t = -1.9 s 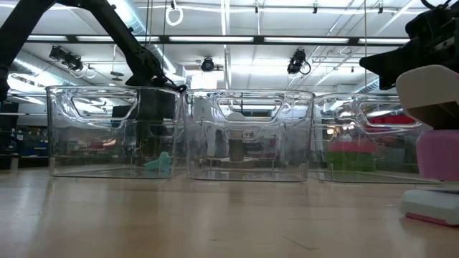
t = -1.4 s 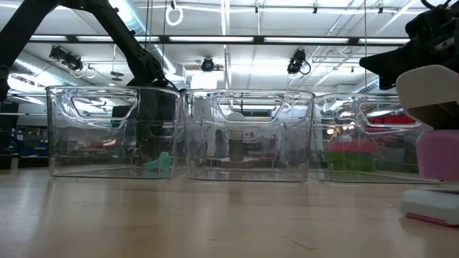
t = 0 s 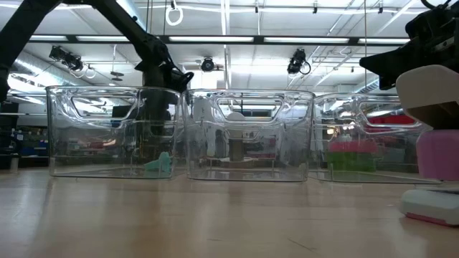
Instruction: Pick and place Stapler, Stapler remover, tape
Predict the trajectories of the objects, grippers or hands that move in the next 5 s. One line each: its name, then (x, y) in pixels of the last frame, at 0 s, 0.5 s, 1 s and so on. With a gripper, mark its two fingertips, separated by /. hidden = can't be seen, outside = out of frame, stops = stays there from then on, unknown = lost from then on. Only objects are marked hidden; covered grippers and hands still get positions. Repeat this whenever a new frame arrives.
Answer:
black staple remover: (148, 151) (161, 130) (164, 109) (163, 90) (158, 73) (156, 81) (155, 88) (139, 118) (130, 133) (131, 150) (131, 159)
robot's left gripper: (163, 136)/(163, 136) (171, 113)/(171, 113) (178, 102)/(178, 102) (166, 85)/(166, 85) (164, 66)/(164, 66) (162, 59)/(162, 59) (164, 74)/(164, 74) (146, 110)/(146, 110) (143, 125)/(143, 125) (140, 125)/(139, 125) (143, 127)/(137, 123)

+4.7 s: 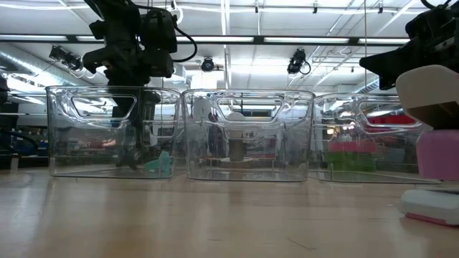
robot's left gripper: (141, 126)/(139, 124) (145, 125)/(138, 120) (160, 83)/(153, 75) (165, 43)/(155, 32) (139, 26)/(136, 23) (102, 7)/(102, 7) outside outside outside outside outside

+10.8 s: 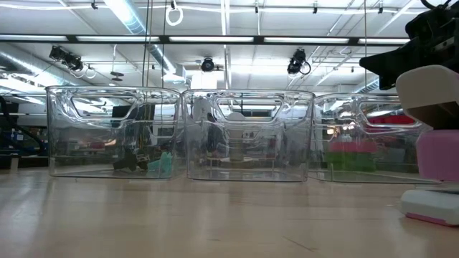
light grey staple remover: hidden hidden (133, 43) (154, 75) (148, 98) (140, 139) (136, 164) stops
robot's left gripper: outside outside (122, 7)/(122, 7) (151, 55)/(151, 55) (138, 86)/(138, 86) (127, 103)/(125, 102) (131, 102)/(116, 97) (132, 50)/(110, 38) (63, 15)/outside outside outside

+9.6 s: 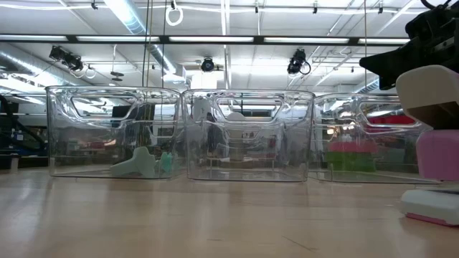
pink staple remover: hidden hidden hidden hidden hidden hidden (98, 23) (118, 46) (143, 76) (152, 85) (162, 85)
robot's left gripper: outside outside outside outside outside outside outside (159, 47)/(159, 46) (160, 66)/(160, 66) (162, 74)/(162, 74) (173, 74)/(173, 74)

